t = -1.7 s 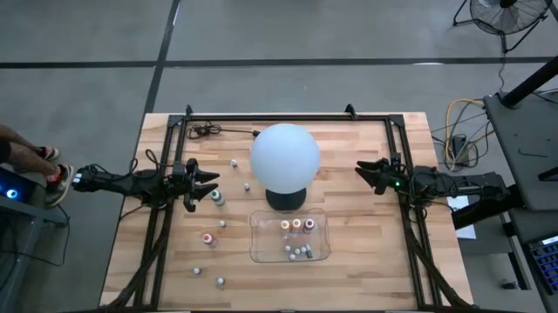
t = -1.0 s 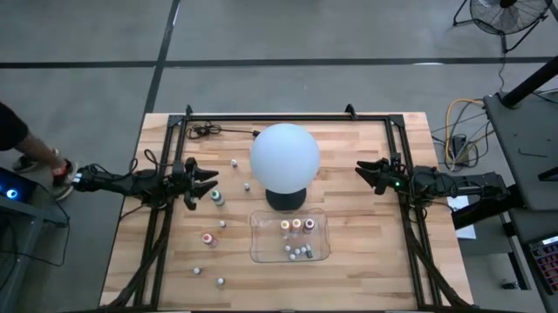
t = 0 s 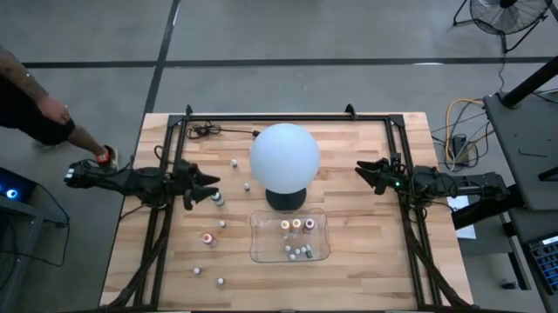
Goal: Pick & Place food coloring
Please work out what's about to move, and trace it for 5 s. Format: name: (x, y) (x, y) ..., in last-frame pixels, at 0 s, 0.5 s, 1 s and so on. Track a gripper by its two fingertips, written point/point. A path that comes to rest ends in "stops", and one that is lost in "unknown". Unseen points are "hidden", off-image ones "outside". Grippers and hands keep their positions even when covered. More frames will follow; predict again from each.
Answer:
robot's left gripper: (220, 181)/(220, 190) (208, 144)/(217, 157) (203, 131)/(214, 145) (217, 132)/(227, 147) (230, 129)/(234, 145) (236, 129)/(238, 145) (245, 138)/(244, 153) (253, 140)/(251, 154) (254, 141)/(253, 154) (253, 144)/(253, 151) (251, 152)/(250, 154)

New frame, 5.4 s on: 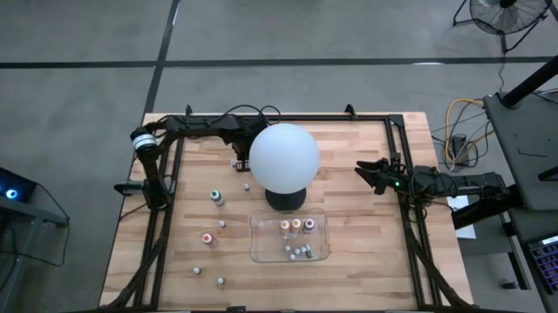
robot's left gripper: (250, 152)/(250, 154) (240, 146)/(240, 148) (223, 155)/(223, 157) (221, 187)/(222, 189) (230, 209)/(231, 211) (253, 222)/(253, 224) (265, 236)/(265, 238) (274, 247)/(274, 249) (278, 249)/(278, 251) stops

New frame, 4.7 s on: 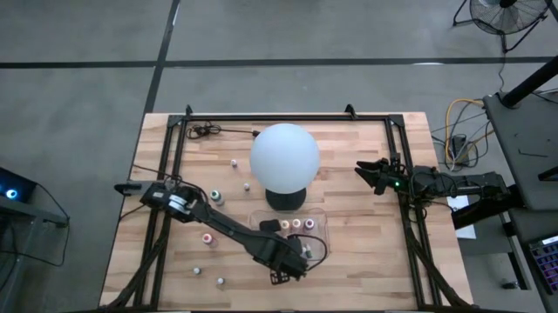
robot's left gripper: (281, 250)/(281, 252) (279, 250)/(279, 252) (278, 251)/(278, 255) (279, 250)/(279, 255) (273, 239)/(275, 249) (245, 223)/(248, 238) (221, 180)/(226, 193) (224, 153)/(229, 164) (231, 149)/(237, 159) (223, 150)/(229, 159) (229, 152)/(235, 161)

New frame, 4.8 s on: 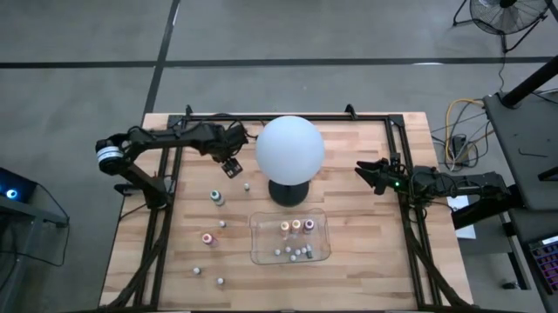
robot's left gripper: (226, 152)/(232, 161) (232, 154)/(238, 163) (234, 157)/(240, 165) (236, 160)/(238, 162) (230, 158)/(231, 159) (215, 156)/(216, 158) (217, 185)/(218, 187) (223, 209)/(224, 211) (247, 227)/(248, 229) (266, 235)/(267, 237) (274, 234)/(274, 236)

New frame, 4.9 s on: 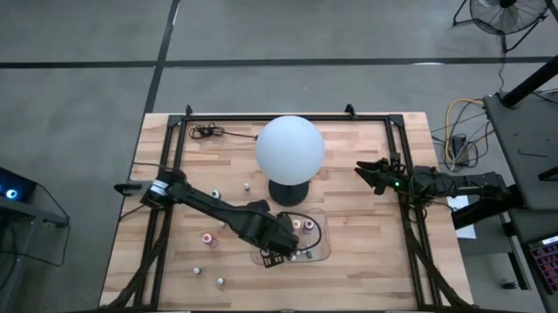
robot's left gripper: (273, 234)/(273, 236) (279, 237)/(279, 239) (282, 240)/(282, 242) (284, 243)/(284, 244) (282, 244)/(283, 247) (284, 242)/(286, 250) (277, 238)/(281, 252) (263, 238)/(269, 253) (231, 214)/(236, 229) (220, 186)/(225, 198) (224, 167)/(231, 178)

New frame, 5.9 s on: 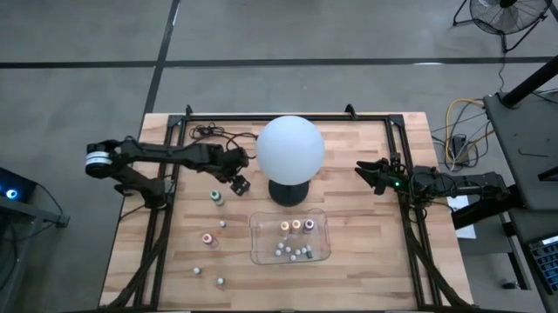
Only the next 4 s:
robot's left gripper: (235, 174)/(243, 182) (242, 177)/(250, 185) (245, 181)/(250, 191) (247, 179)/(249, 191) (248, 181)/(250, 192) (247, 181)/(249, 191) (248, 182)/(249, 190) (248, 183)/(249, 186) (248, 182)/(248, 184)

